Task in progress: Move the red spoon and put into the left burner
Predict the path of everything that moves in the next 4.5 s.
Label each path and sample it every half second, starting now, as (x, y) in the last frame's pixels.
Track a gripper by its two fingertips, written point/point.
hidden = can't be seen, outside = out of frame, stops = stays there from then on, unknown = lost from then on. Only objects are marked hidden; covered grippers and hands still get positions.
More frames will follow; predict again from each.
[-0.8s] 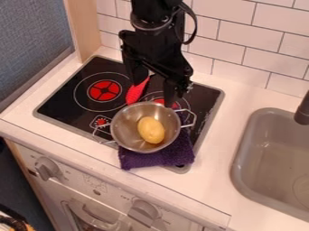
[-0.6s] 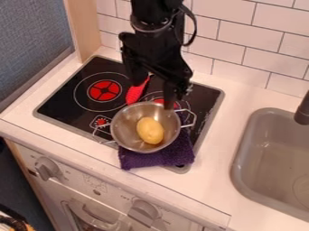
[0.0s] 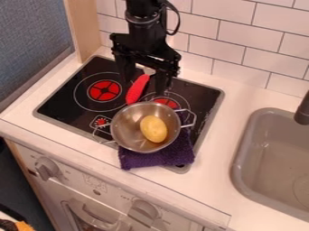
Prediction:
red-handled spoon: (142, 81) (142, 81) (142, 81) (143, 82) (146, 83) (142, 81) (132, 78) (82, 59) (60, 75) (67, 93)
black robot gripper: (127, 82)/(160, 95) (128, 80)/(159, 91) (126, 90)/(155, 100) (126, 94)/(154, 101) (130, 94)/(149, 100) (125, 90)/(141, 96) (114, 84)/(131, 90) (61, 69)/(77, 75) (38, 85)/(55, 91) (46, 103)/(63, 109)

